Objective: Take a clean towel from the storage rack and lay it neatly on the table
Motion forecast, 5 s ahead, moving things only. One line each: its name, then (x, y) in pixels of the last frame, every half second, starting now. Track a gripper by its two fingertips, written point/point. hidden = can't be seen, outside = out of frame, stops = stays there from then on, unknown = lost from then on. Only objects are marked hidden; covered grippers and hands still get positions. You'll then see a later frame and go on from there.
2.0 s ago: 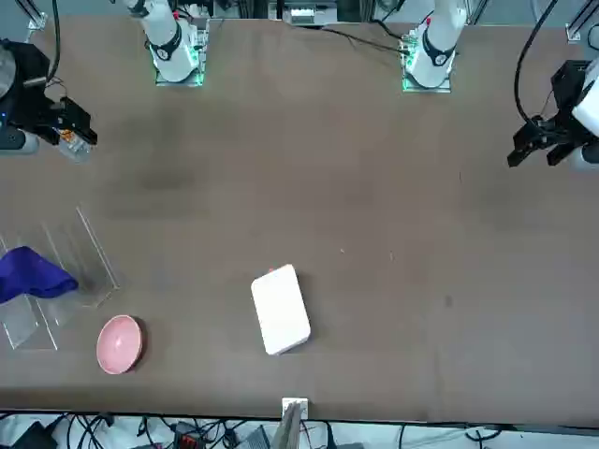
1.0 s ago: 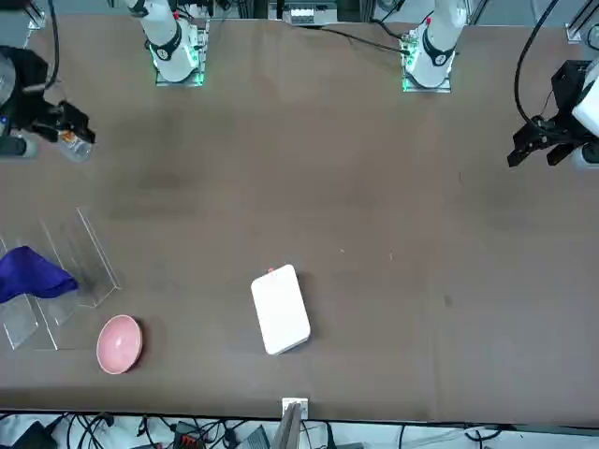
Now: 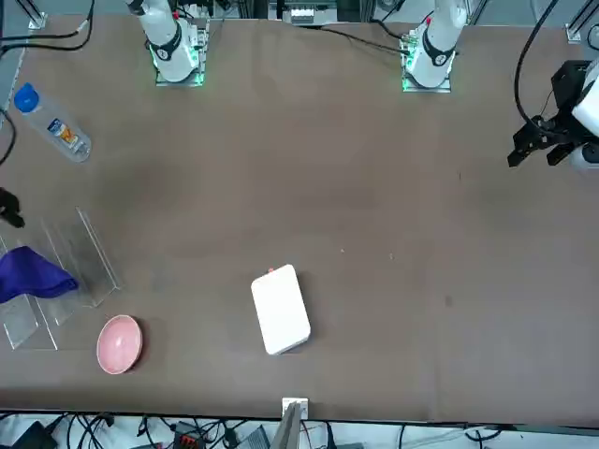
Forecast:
purple towel: (30, 276) (30, 276) (30, 276) (30, 276) (30, 276) (31, 275) (38, 264) (66, 229) (126, 203) (164, 190) (189, 186)
left gripper: (22, 225)/(0, 227) (7, 249)/(0, 250) (6, 268)/(0, 271) (5, 276)/(0, 278) (2, 278)/(0, 280) (3, 278)/(1, 280) (13, 266)/(9, 268) (47, 218)/(43, 222) (104, 196)/(101, 201) (146, 179)/(143, 184) (172, 172)/(169, 177)

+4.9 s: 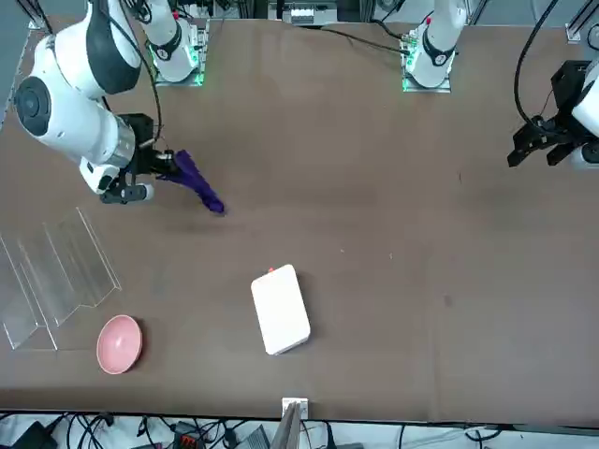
purple towel: (193, 181) (178, 202) (170, 217) (170, 220) (167, 224) stops
left gripper: (178, 166)/(175, 171) (155, 190)/(153, 194) (148, 215)/(145, 220) (152, 231)/(149, 236) (127, 241)/(104, 247) (134, 239)/(110, 242) (142, 234)/(124, 237) (140, 235)/(128, 239) (139, 236)/(132, 240) (138, 237)/(134, 241) (151, 216)/(148, 221)

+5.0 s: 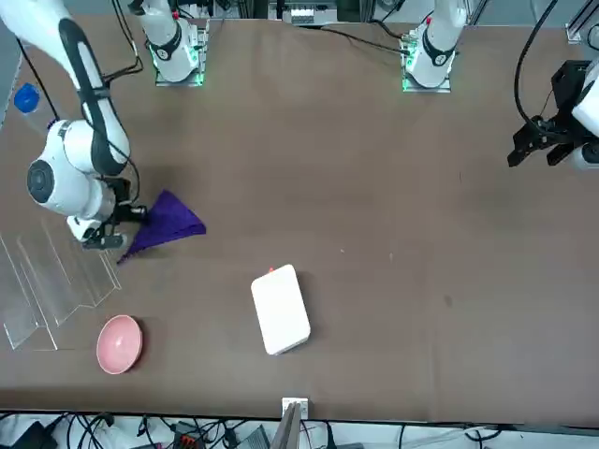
purple towel: (167, 224) (167, 221) (172, 211) (175, 208) stops
left gripper: (151, 216)/(148, 221) (171, 188)/(168, 193) (186, 161)/(183, 166) (193, 156)/(186, 162) (197, 166)/(182, 172) (198, 194)/(184, 197) (202, 205)/(188, 207) (205, 216)/(192, 218) (208, 224)/(196, 226) (209, 226)/(197, 228) (209, 229)/(199, 230)

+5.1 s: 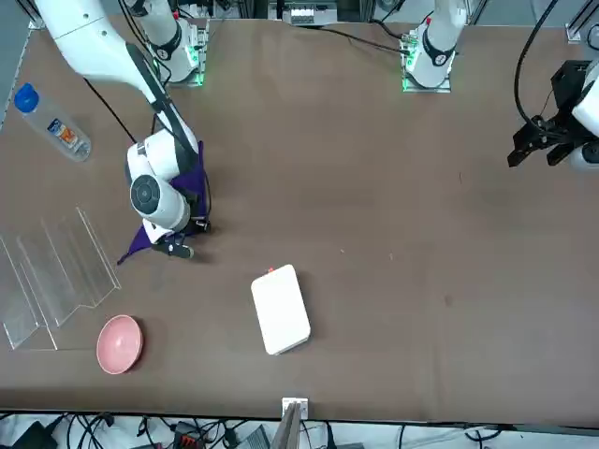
purple towel: (176, 206) (176, 206) (176, 206) (176, 206) (176, 206) (176, 206) (176, 206) (175, 204) (170, 199) (167, 195) (167, 195)
left gripper: (210, 229)/(199, 231) (209, 227)/(200, 230) (208, 225)/(201, 228) (207, 224)/(203, 227) (207, 224)/(203, 227) (205, 223)/(202, 226) (191, 209)/(187, 211) (175, 186)/(171, 189) (161, 172)/(157, 175) (153, 164)/(149, 166) (152, 166)/(139, 171)

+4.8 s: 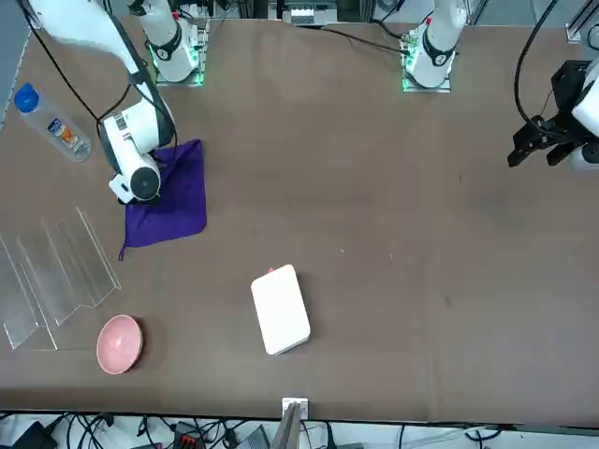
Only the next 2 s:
left gripper: (156, 164)/(145, 168) (147, 167)/(133, 174) (129, 182)/(123, 188) (113, 185)/(110, 190) (94, 169)/(64, 167)

